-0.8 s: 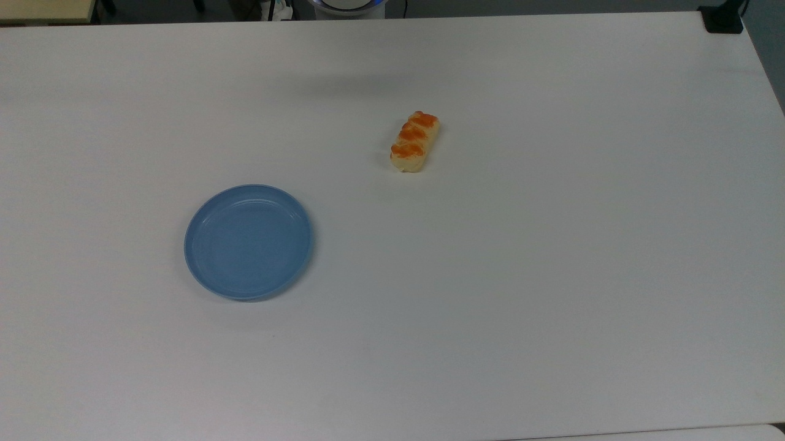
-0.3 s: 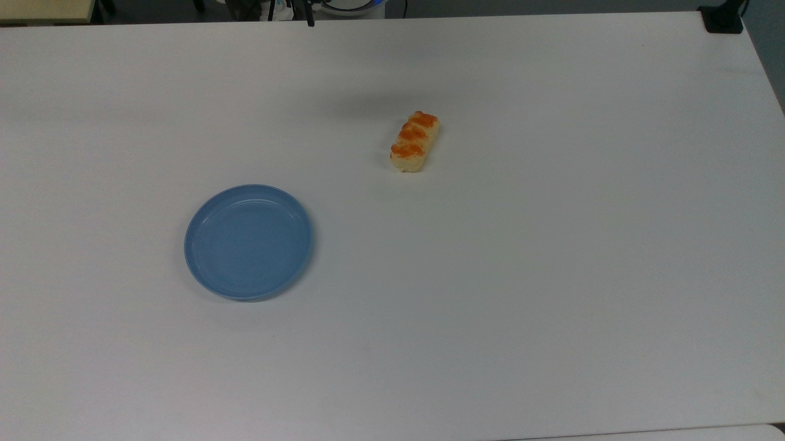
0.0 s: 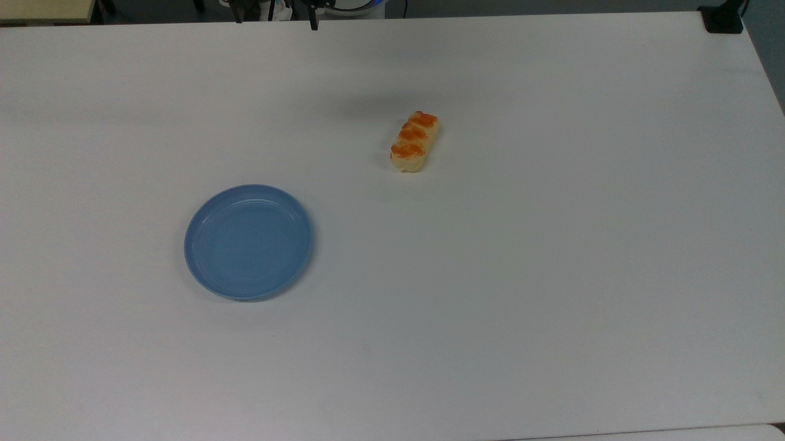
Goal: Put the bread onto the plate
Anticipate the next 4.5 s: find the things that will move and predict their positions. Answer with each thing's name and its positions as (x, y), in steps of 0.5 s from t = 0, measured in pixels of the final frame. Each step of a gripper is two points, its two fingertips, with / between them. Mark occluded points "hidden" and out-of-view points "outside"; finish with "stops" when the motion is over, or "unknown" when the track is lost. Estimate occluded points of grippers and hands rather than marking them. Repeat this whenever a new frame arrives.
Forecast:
toasted bread roll: (415, 141) (415, 141) (415, 141) (415, 141) (414, 141) (411, 143) (337, 152) (231, 195) (236, 237) (238, 241)
gripper: (242, 18)/(310, 23) (251, 22)/(318, 28) (302, 64)/(363, 79) (384, 112)/(439, 123) (396, 133)/(443, 145) (403, 142)/(424, 148) (349, 142)/(357, 144) (212, 187)/(226, 194) (230, 228)/(258, 244) (203, 180)/(253, 208)

